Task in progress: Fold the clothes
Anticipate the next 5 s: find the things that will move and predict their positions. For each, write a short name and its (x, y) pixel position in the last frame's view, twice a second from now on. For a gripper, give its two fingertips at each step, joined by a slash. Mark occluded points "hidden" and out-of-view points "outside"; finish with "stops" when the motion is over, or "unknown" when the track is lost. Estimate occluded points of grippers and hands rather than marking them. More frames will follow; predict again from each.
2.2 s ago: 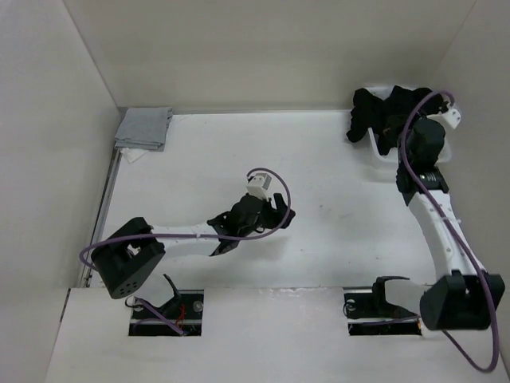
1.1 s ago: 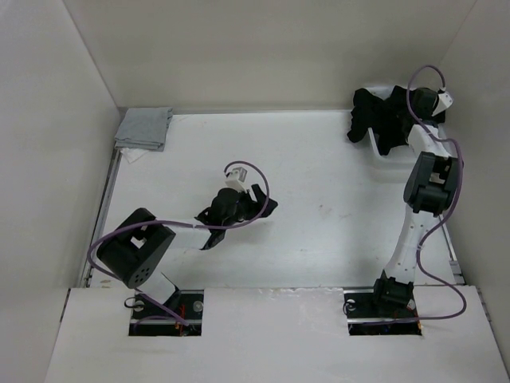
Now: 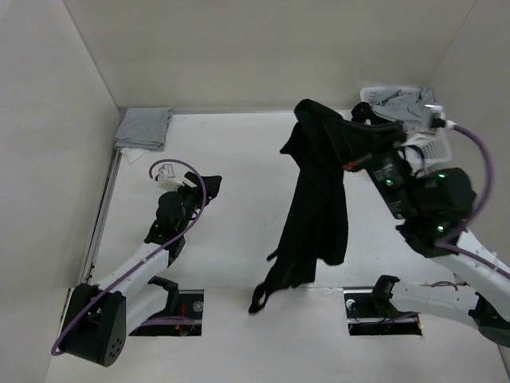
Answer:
black tank top: (313, 203) (272, 181) (271, 174) (271, 173) (271, 172) (268, 171) (254, 196) (245, 215) (254, 201) (260, 192) (260, 192)
robot's left gripper: (207, 184)/(219, 176) (209, 202)/(220, 195) (254, 233)/(266, 235) (263, 240)/(272, 243) (262, 223)/(266, 224) (246, 201)/(249, 201) (183, 113)/(186, 114) (176, 92)/(180, 92) (209, 115)/(218, 111) (203, 145)/(210, 141) (183, 223)/(192, 215)
robot's right gripper: (320, 113)/(320, 113) (282, 117)/(287, 120) (295, 193)/(295, 193) (298, 220)/(305, 222) (283, 233)/(289, 235) (283, 225)/(283, 225) (379, 128)/(379, 128) (354, 94)/(354, 94) (305, 86)/(306, 86) (303, 143)/(303, 143) (307, 210)/(308, 210)

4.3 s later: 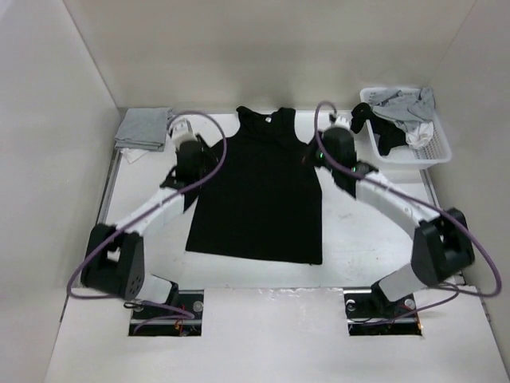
black tank top: (260, 192) (260, 192) (260, 192) (260, 192) (262, 190) (262, 189) (262, 189) (259, 178) (259, 173) (257, 170) (257, 80)
robot's left gripper: (204, 152)/(211, 149) (182, 226)/(192, 217) (183, 252)/(192, 242) (186, 245)/(190, 241) (191, 220)/(192, 218) (197, 223)/(199, 222) (198, 220)/(200, 219) (152, 159)/(154, 158) (121, 75)/(123, 73) (181, 70)/(183, 68) (139, 18)/(141, 15)
robot's right gripper: (301, 152)/(301, 152) (306, 213)/(308, 213) (308, 227)/(310, 227) (309, 225)/(311, 226) (312, 239)/(318, 241) (318, 257)/(323, 260) (318, 259)/(318, 259) (348, 171)/(348, 171) (408, 96)/(408, 96) (328, 43)/(328, 43) (367, 17)/(367, 17)

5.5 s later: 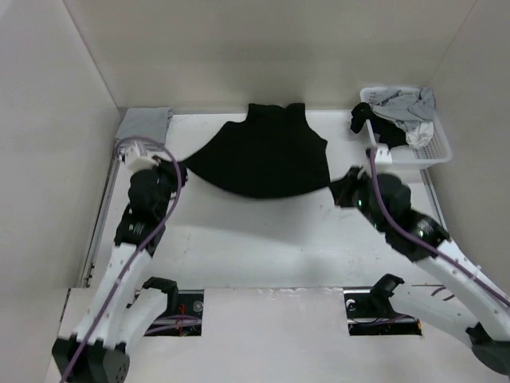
black tank top: (264, 154) (257, 189) (256, 188) (260, 170) (261, 166) (261, 166) (261, 166) (261, 166) (261, 166) (261, 171) (252, 218)
robot's left gripper: (181, 161)/(183, 160) (180, 215)/(182, 214) (189, 169)/(190, 167) (199, 123)/(205, 117) (185, 196)/(192, 188) (193, 199)/(199, 192) (196, 193)/(197, 191) (196, 193)/(197, 191) (196, 193)/(197, 191) (182, 167)/(183, 166) (158, 160)/(159, 158)
robot's right gripper: (329, 181)/(329, 181) (319, 276)/(319, 276) (327, 176)/(327, 176) (319, 117)/(323, 120) (311, 188)/(311, 188) (318, 204)/(321, 206) (317, 201)/(322, 205) (318, 202)/(321, 204) (319, 200)/(319, 200) (334, 178)/(334, 178) (351, 178)/(351, 178)

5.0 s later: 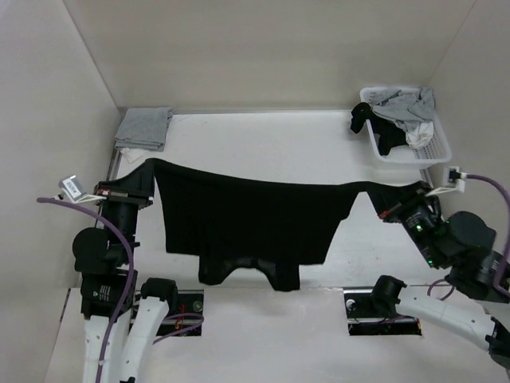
black tank top: (251, 221) (254, 215) (256, 199) (256, 209) (257, 214) (257, 215) (257, 215) (286, 212) (269, 215) (262, 213) (261, 213)
robot's left gripper: (150, 159)/(151, 158) (185, 173)/(186, 171) (191, 160)/(193, 158) (183, 187)/(184, 185) (181, 219)/(182, 217) (181, 220)/(187, 212) (196, 209)/(202, 204) (228, 211)/(234, 207) (212, 199)/(217, 195) (203, 205)/(208, 200) (224, 213)/(230, 210)
robot's right gripper: (365, 180)/(365, 180) (321, 169)/(321, 169) (324, 162)/(324, 162) (329, 203)/(329, 203) (328, 226)/(328, 226) (324, 217)/(331, 222) (318, 213)/(318, 213) (334, 185)/(334, 185) (261, 195)/(261, 195) (248, 209)/(251, 208) (291, 209)/(291, 209)

